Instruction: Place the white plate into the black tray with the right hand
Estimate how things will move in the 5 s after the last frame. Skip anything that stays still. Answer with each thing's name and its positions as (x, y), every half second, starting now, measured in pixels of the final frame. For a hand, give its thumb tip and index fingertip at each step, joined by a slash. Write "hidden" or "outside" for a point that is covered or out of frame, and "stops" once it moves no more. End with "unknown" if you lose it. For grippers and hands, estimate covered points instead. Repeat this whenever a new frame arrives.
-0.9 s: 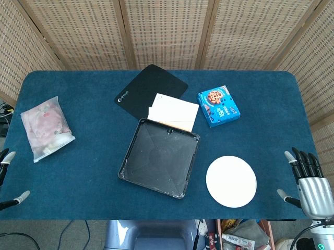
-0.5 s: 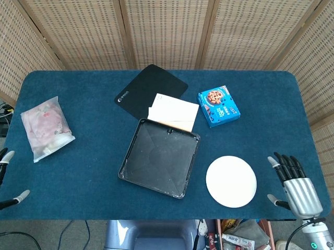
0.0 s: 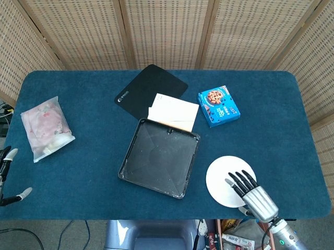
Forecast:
white plate: (231, 182) (231, 180) (230, 174) (230, 165) (233, 159) (226, 151) (190, 147) (160, 150) (156, 152) (160, 154) (160, 154)
left robot hand: (31, 189)/(17, 149) (32, 189)/(18, 149) (33, 189)/(19, 149) (33, 188)/(20, 149) (33, 187)/(20, 149) (33, 187)/(20, 149) (33, 185)/(20, 146) (32, 180)/(19, 143) stops
right robot hand: (240, 208)/(226, 180) (234, 207)/(218, 181) (230, 197)/(217, 176) (228, 186)/(221, 171) (231, 180)/(228, 170) (227, 174)/(224, 165) (193, 169)/(189, 163) (162, 166)/(157, 163) (156, 164)/(150, 159) (184, 160)/(169, 143) (246, 163)/(234, 132)

